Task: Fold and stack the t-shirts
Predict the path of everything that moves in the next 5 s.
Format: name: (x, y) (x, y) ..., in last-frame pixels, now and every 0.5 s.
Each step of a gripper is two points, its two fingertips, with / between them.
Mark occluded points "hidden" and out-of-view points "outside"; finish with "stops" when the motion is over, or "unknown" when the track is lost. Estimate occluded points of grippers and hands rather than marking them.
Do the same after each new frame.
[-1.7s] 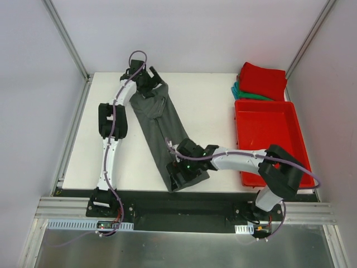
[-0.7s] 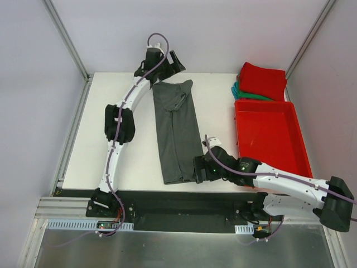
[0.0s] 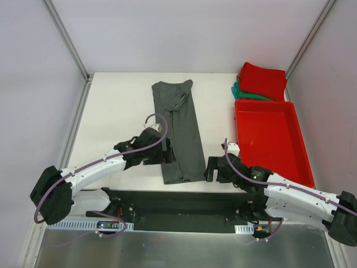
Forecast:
dark grey t-shirt: (178, 133) (178, 133) (179, 134) (179, 135) (179, 136) (179, 139) (181, 140) (182, 139) (182, 134) stops
robot's left gripper: (160, 160)/(176, 159) (163, 175)/(173, 173) (169, 179)/(171, 179) (167, 181)/(170, 181) (164, 184)/(165, 184) (159, 198)/(159, 198) (165, 192)/(165, 192) (166, 158)/(166, 158) (162, 136)/(162, 136) (164, 130)/(164, 130) (153, 132)/(171, 129)
robot's right gripper: (205, 173)/(222, 173) (200, 176)/(217, 176) (199, 176)/(210, 176) (201, 177)/(207, 177) (203, 178)/(205, 178) (202, 201)/(202, 201) (199, 193)/(199, 193) (200, 162)/(200, 162) (202, 143)/(202, 143) (202, 135)/(202, 135) (196, 134)/(213, 134)

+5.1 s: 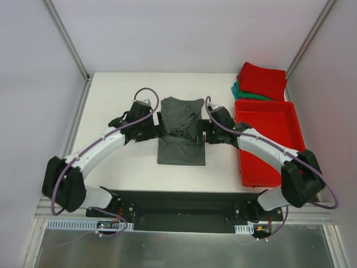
dark grey t-shirt: (182, 132) (181, 131) (181, 128) (181, 126) (180, 124) (180, 126) (179, 128) (179, 130) (178, 131) stops
robot's left gripper: (150, 137)/(167, 133) (164, 156)/(177, 152) (166, 150)/(179, 146) (164, 148)/(178, 143) (168, 150)/(181, 148) (168, 151)/(180, 148) (166, 155)/(179, 152) (165, 158)/(177, 156) (164, 160)/(177, 157) stops
robot's right gripper: (195, 141)/(212, 140) (176, 153)/(191, 149) (178, 145)/(193, 141) (178, 141)/(192, 136) (177, 138)/(191, 136) (171, 125)/(186, 124) (177, 115)/(192, 113) (172, 140)/(186, 139) (169, 115)/(184, 115) (173, 134)/(187, 133) (167, 139)/(182, 137)

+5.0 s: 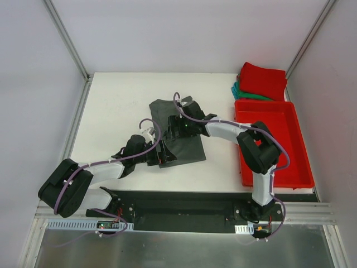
dark grey t-shirt: (177, 133) (176, 134) (176, 134) (176, 134) (175, 136) (174, 138) stops
robot's left gripper: (163, 161)/(176, 159) (163, 162)/(175, 160) (163, 162)/(175, 160) (163, 163)/(175, 161) (163, 163)/(175, 161) (160, 166)/(172, 164) stops
robot's right gripper: (167, 137)/(182, 136) (167, 112)/(181, 111) (161, 140)/(174, 138) (156, 132)/(170, 132) (162, 110)/(176, 110) (167, 109)/(182, 107) (167, 117)/(178, 111) (177, 116)/(177, 116) (175, 115)/(175, 115) (169, 111)/(169, 111) (176, 111)/(183, 108)

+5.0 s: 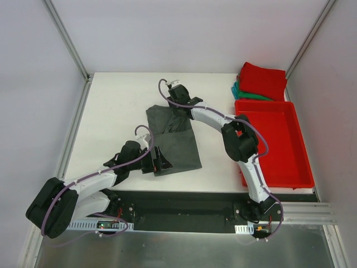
dark grey t-shirt: (173, 140) (169, 145) (169, 145) (169, 145) (169, 145) (169, 145) (170, 147) (174, 153) (183, 159) (184, 153) (185, 146)
robot's left gripper: (159, 169)/(171, 166) (148, 173)/(162, 168) (142, 178)/(156, 171) (145, 176)/(155, 171) (144, 180)/(152, 176) (146, 182)/(149, 179) (150, 179)/(150, 179) (148, 182)/(148, 182) (149, 164)/(149, 164) (160, 138)/(160, 138) (169, 123)/(169, 123)
robot's right gripper: (176, 111)/(184, 108) (192, 113)/(210, 111) (200, 150)/(217, 150) (193, 162)/(209, 163) (188, 176)/(202, 174) (188, 177)/(196, 176) (192, 175)/(192, 175) (189, 185)/(189, 185) (191, 184)/(191, 184) (204, 162)/(204, 162) (212, 146)/(212, 146)

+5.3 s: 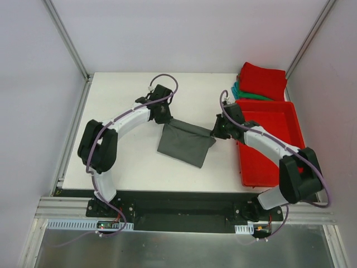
dark grey t-shirt: (186, 142) (184, 140) (184, 140) (181, 140) (180, 140) (180, 140) (176, 140) (172, 137) (196, 107) (219, 84) (238, 70)
robot's left gripper: (168, 120)/(168, 120) (157, 118)/(174, 114) (146, 146)/(163, 142) (141, 150)/(158, 144) (138, 153)/(155, 147) (136, 157)/(152, 151) (135, 159)/(152, 152) (134, 158)/(151, 151) (125, 161)/(143, 153) (120, 164)/(138, 155) (120, 162)/(137, 153)
robot's right gripper: (212, 134)/(212, 134) (201, 128)/(217, 130) (194, 135)/(210, 137) (192, 137)/(199, 138) (193, 131)/(208, 132) (193, 139)/(208, 140) (187, 139)/(193, 140) (185, 133)/(185, 133) (209, 91)/(209, 91) (228, 71)/(228, 71) (249, 63)/(249, 63)

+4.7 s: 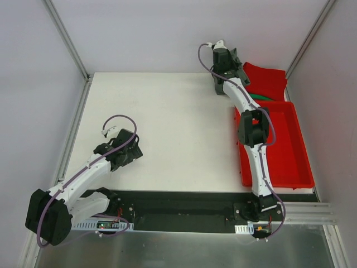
dark grey t-shirt: (230, 73) (244, 67) (254, 64) (258, 68) (250, 65) (248, 60) (258, 62) (263, 67) (252, 62) (248, 62) (258, 68)
robot's left gripper: (120, 163)/(137, 154) (120, 162)/(137, 153) (121, 162)/(138, 152) (123, 161)/(140, 152) (124, 159)/(141, 150) (125, 159)/(142, 150) (126, 159)/(143, 150) (127, 158)/(144, 150) stops
robot's right gripper: (237, 65)/(238, 65) (252, 57)/(252, 57) (270, 53)/(270, 53) (273, 59)/(273, 59) (259, 57)/(259, 57) (246, 47)/(246, 47) (272, 53)/(272, 53) (276, 60)/(276, 60) (248, 53)/(248, 53) (254, 53)/(254, 53) (277, 69)/(279, 70)

